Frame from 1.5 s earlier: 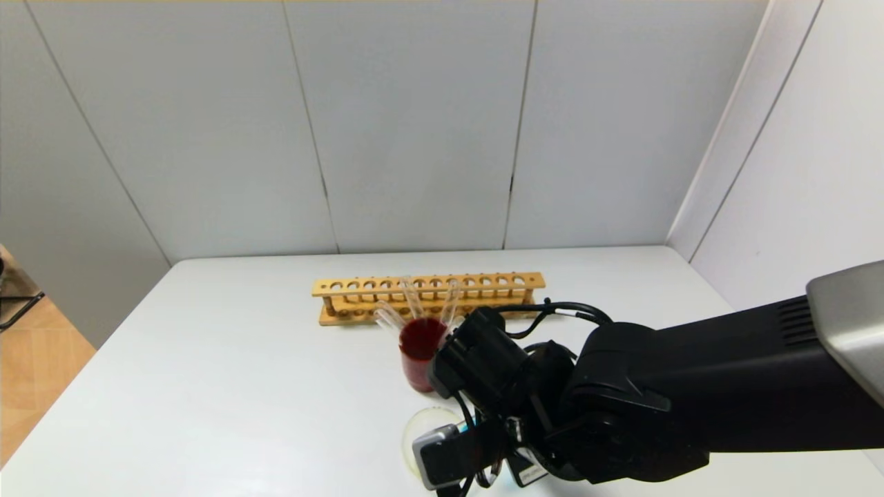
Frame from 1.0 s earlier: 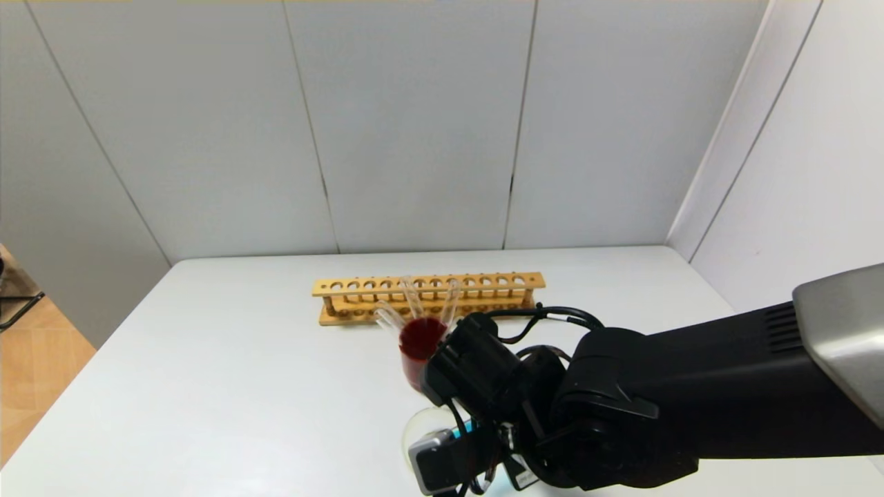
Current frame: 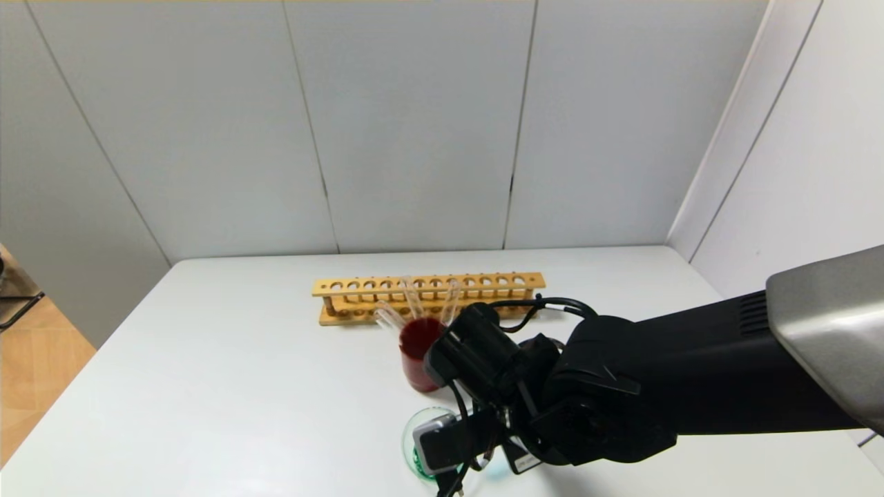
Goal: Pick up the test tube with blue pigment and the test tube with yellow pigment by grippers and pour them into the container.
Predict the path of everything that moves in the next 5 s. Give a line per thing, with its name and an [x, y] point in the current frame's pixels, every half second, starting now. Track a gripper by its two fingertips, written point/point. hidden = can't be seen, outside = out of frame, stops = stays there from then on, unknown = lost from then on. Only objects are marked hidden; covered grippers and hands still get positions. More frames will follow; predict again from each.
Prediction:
robot's right gripper: [494, 402]/[489, 390] [492, 401]/[486, 389] [490, 396]/[484, 385] [490, 394]/[484, 382] [482, 394]/[476, 382] [478, 402]/[472, 391] [475, 397]/[469, 386] [473, 392]/[466, 381] stops

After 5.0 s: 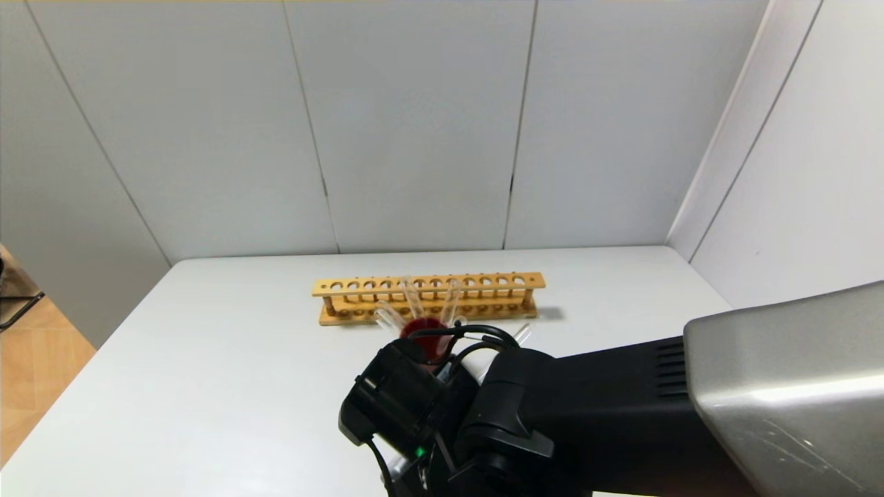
test tube with blue pigment: [488, 369] [488, 363] [488, 358] [488, 354] [488, 349] [488, 345] [489, 346] [488, 363] hidden hidden [384, 280]
robot's right gripper: [469, 390]/[460, 380] [469, 387]/[460, 377] [466, 384]/[457, 375] [470, 372]/[461, 363] [467, 371]/[457, 362] [465, 372]/[456, 364] [465, 374]/[456, 365] [461, 381]/[456, 368] [415, 362]/[422, 347] [354, 281]/[369, 272] [361, 254]/[375, 248]

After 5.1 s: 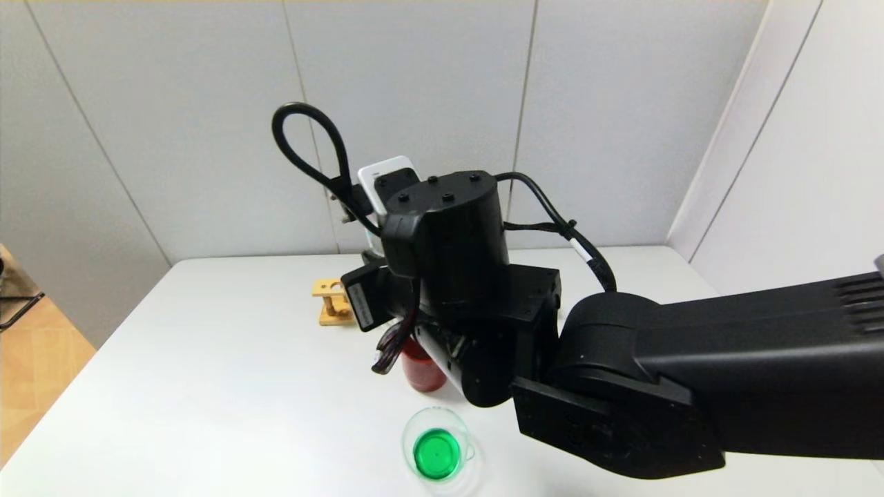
test tube with blue pigment: [384, 280] [396, 279] [405, 279] [408, 297] [409, 303] [412, 311] [414, 317] [417, 322] [422, 326] stops
robot's right gripper: [371, 247]/[384, 242] [381, 256]/[392, 251] [393, 252]/[403, 248] [392, 266]/[403, 261] [393, 274]/[403, 270] [397, 276]/[407, 271] [399, 278]/[410, 273] [392, 286]/[414, 273] [375, 284]/[435, 253] [400, 173]/[470, 144] outside

